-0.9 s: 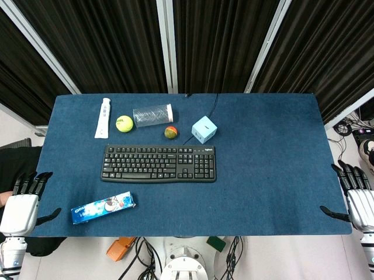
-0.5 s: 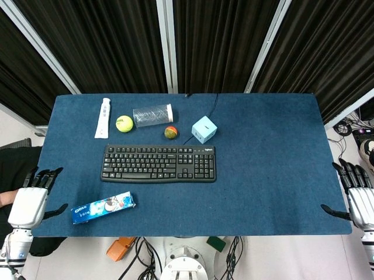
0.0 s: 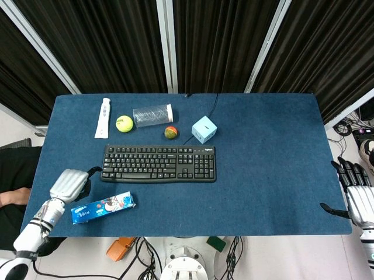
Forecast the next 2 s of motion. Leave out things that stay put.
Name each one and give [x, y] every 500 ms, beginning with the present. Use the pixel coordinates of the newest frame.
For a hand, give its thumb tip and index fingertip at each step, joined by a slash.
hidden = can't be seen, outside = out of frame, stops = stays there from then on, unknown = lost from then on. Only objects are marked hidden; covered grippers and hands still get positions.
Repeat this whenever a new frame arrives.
left robot hand: [78, 199]/[102, 170] [94, 197]/[118, 174] [101, 197]/[123, 177] [93, 191]/[115, 165] [65, 191]/[56, 154]

